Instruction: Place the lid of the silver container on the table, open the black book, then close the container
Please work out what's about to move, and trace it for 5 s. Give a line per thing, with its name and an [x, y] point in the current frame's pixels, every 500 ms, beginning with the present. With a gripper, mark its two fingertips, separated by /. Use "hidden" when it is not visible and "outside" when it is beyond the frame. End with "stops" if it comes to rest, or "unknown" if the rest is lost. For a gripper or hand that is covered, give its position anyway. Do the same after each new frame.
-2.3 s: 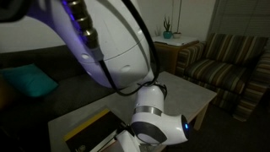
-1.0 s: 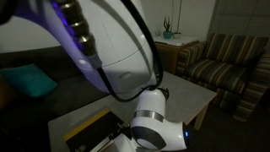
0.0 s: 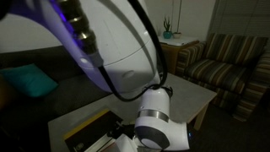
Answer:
gripper: [109, 135]/[108, 135] [108, 134]/[108, 134] [107, 132]/[107, 132] [107, 132]/[107, 132] [108, 130]/[108, 130] [111, 127]/[111, 127] [112, 125]/[112, 125] [116, 126]/[116, 126] [115, 125]/[115, 125] [118, 125]/[118, 125] [119, 124]/[119, 124]

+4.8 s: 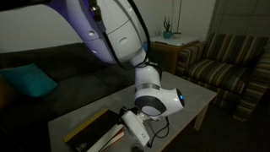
gripper: [119, 124]/[119, 124] [120, 125]/[120, 125] [120, 126]/[120, 125] [117, 124]/[116, 124] [113, 123]/[113, 123] [112, 120]/[112, 119] [112, 118]/[112, 118] [111, 117]/[111, 117] stops

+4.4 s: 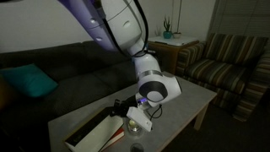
gripper: [111, 116]/[111, 116] [111, 116]/[111, 116] [111, 114]/[111, 114] [108, 110]/[108, 110] [106, 103]/[105, 103] [105, 106]/[105, 106] [112, 113]/[112, 112] [112, 124]/[112, 124] [117, 130]/[117, 130] stops

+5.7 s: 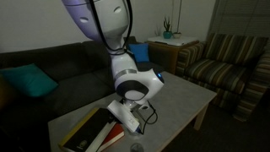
black book with yellow spine: [89, 131] [88, 131] [87, 131] [86, 129] [85, 128] [84, 127] [83, 126] [82, 125] stops
gripper: [111, 122]/[111, 122] [102, 117]/[102, 117] [97, 111]/[97, 111] [94, 106]/[94, 106] [92, 104]/[92, 104] [89, 100]/[89, 100] [88, 98]/[88, 98] [86, 100]/[86, 100] [86, 102]/[86, 101] [88, 100]/[88, 100] [86, 97]/[86, 97]

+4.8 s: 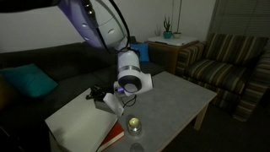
black book with yellow spine: [81, 125] [79, 125] [78, 125] [77, 127] [76, 129] stops
gripper: [88, 99]/[88, 99] [84, 96]/[84, 96] [81, 95]/[81, 95] [79, 94]/[79, 94] [72, 98]/[72, 98] [77, 100]/[77, 99] [93, 97]/[93, 97] [101, 103]/[101, 103] [100, 120]/[100, 120] [96, 134]/[96, 134] [97, 134]/[97, 134]

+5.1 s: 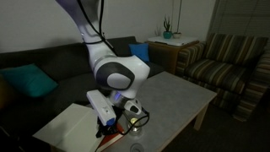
gripper: [99, 136]/[99, 136] [114, 146]/[114, 145] [117, 146]/[116, 145] [117, 145]/[116, 145] [119, 147]/[119, 147] outside [138, 147]/[138, 147] [136, 146]/[135, 146] [134, 149]/[133, 148] outside/[131, 145] outside/[127, 145]

